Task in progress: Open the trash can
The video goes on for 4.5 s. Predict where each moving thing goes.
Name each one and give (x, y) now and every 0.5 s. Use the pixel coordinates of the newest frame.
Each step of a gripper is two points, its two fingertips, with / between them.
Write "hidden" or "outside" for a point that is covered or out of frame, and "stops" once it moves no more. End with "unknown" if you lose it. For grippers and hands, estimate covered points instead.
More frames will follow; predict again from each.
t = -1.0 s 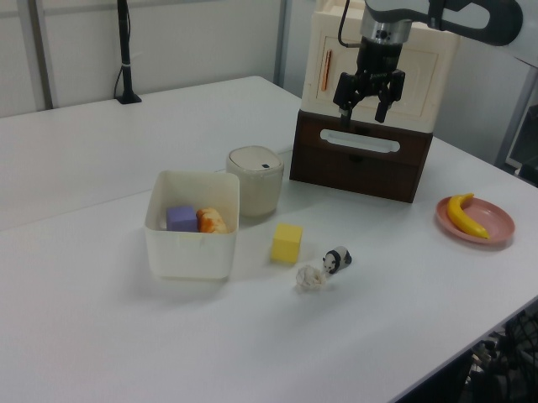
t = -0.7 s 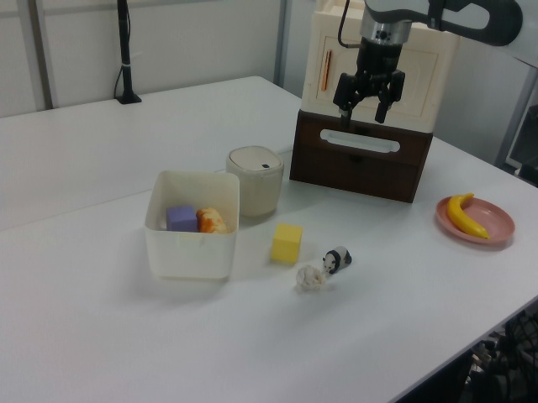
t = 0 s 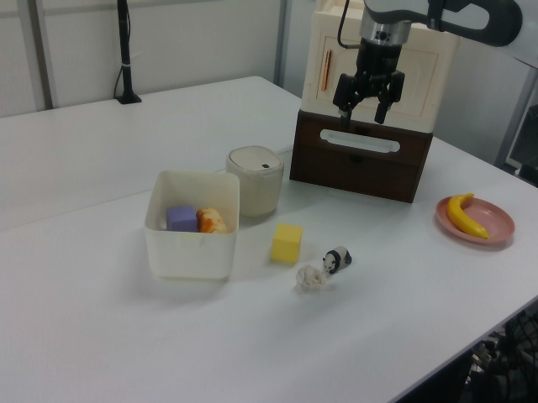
small cream lidded trash can: (256, 181) (256, 181) (256, 181) (256, 181) (256, 181) (256, 181) (255, 178) (255, 169) stops
gripper: (378, 123)/(345, 127) (371, 135)/(349, 139) (342, 139)/(342, 139) (295, 148)/(295, 148) (268, 156)/(268, 156) (264, 163)/(264, 163) (267, 139)/(267, 139) (322, 123)/(313, 124) (358, 126)/(327, 131) (364, 129)/(334, 135)

